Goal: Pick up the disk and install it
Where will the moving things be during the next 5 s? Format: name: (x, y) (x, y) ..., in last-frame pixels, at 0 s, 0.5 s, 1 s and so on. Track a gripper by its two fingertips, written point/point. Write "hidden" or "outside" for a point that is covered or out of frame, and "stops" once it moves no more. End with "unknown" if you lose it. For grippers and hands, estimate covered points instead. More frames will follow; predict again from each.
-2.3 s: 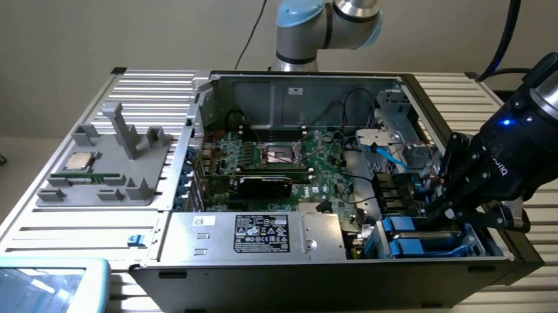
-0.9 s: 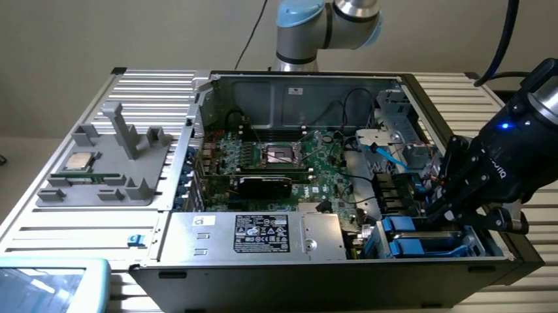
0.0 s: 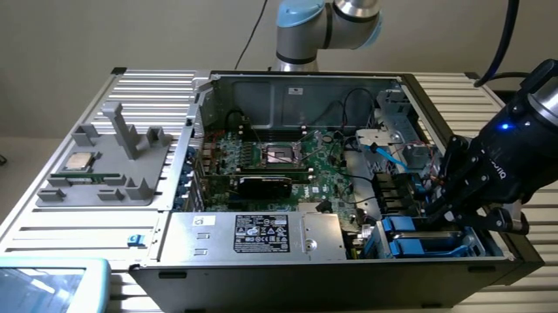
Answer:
gripper: (436, 223)/(434, 218) (438, 228)/(432, 212) (447, 230)/(434, 199) (451, 232)/(435, 193) (457, 227)/(440, 187) (467, 218)/(447, 177) (468, 217)/(448, 176) (468, 217)/(448, 176) (468, 217)/(448, 176) (463, 216)/(444, 176) (460, 217)/(441, 176)

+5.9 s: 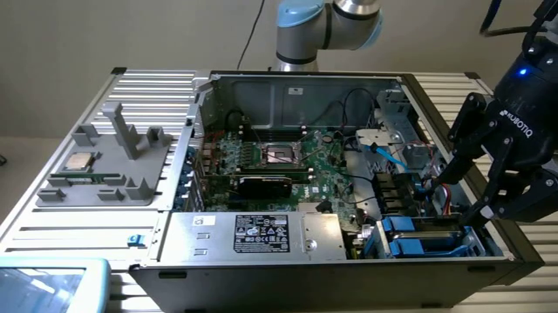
gripper: (469, 224)/(447, 184) (468, 223)/(446, 184) (468, 222)/(446, 183) (464, 220)/(443, 182) (456, 217)/(437, 179) (448, 213)/(430, 176) (447, 210)/(429, 174) (444, 203)/(426, 168) (450, 206)/(431, 172) stops

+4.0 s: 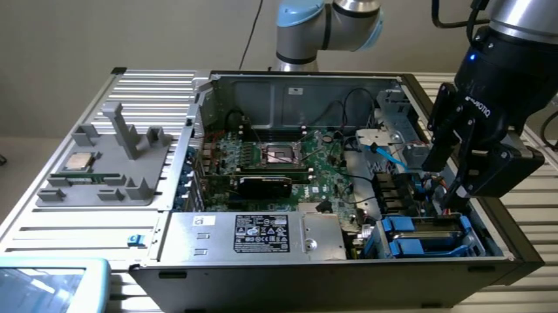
gripper: (450, 206)/(431, 172) (449, 206)/(431, 172) (447, 206)/(431, 172) (447, 207)/(433, 174) (455, 212)/(440, 179) (456, 213)/(441, 180) (450, 214)/(437, 181) (451, 216)/(437, 182) (451, 216)/(436, 183) (445, 213)/(430, 181) (437, 214)/(422, 183)

